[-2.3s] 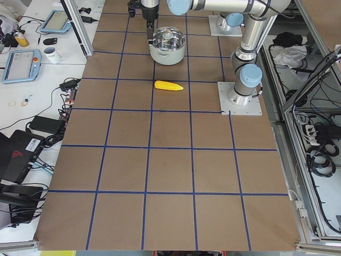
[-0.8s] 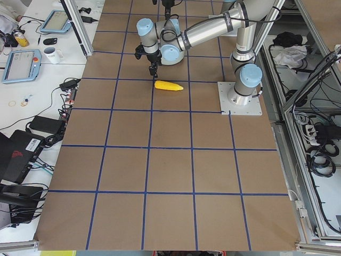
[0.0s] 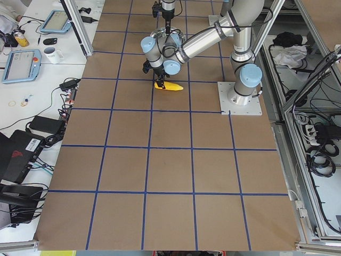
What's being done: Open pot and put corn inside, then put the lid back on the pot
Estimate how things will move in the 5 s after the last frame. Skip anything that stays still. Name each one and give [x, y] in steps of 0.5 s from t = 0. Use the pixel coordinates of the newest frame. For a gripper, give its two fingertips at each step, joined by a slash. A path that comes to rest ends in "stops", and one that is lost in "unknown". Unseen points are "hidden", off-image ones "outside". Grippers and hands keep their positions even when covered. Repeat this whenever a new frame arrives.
yellow corn cob: [168, 86] [168, 86] [168, 81] [165, 62] [162, 43] [163, 36] [165, 34] [166, 35] [166, 37] [166, 41] [166, 44]
robot's left gripper: [165, 88]/[169, 77] [165, 91]/[169, 81] [166, 89]/[168, 84] [164, 76]/[165, 71] [158, 50]/[158, 46] [163, 35]/[163, 31] [163, 35]/[164, 31] [164, 38]/[165, 34] [163, 39]/[165, 29] [158, 46]/[160, 36] [155, 53]/[155, 42]
robot's right gripper: [167, 37]/[167, 29] [168, 37]/[168, 32] [166, 33]/[167, 29] [164, 6]/[164, 2] outside stops

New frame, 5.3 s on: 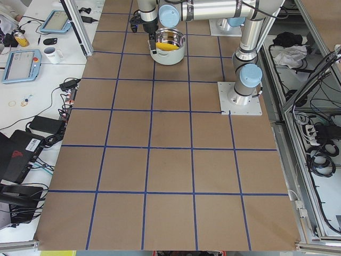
glass pot lid: hidden hidden [171, 28] [171, 33] [171, 37] [171, 37] [171, 38] [171, 38] [170, 38] stops
robot's right gripper: outside [168, 9]/[169, 4] [169, 25]/[169, 20] [170, 32]/[171, 27] [169, 35]/[170, 31] [169, 36]/[170, 31] [170, 37]/[171, 32] [170, 37]/[171, 32] [169, 36]/[170, 32] stops

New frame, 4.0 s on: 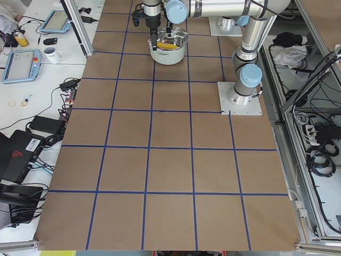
robot's right gripper: [169, 36]/[170, 32] [168, 35]/[169, 31] [166, 36]/[168, 31] [167, 36]/[168, 31] [167, 36]/[168, 32] [167, 37]/[168, 32] [167, 36]/[168, 30] [166, 34]/[167, 25] [168, 8]/outside outside outside

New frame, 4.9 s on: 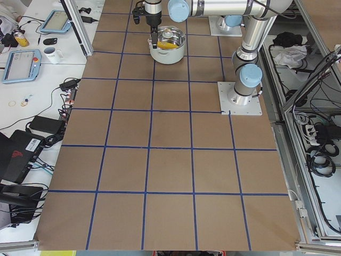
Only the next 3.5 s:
robot's left gripper: [155, 49]/[154, 39] [156, 45]/[155, 34] [158, 45]/[157, 33] [159, 51]/[159, 41] stops

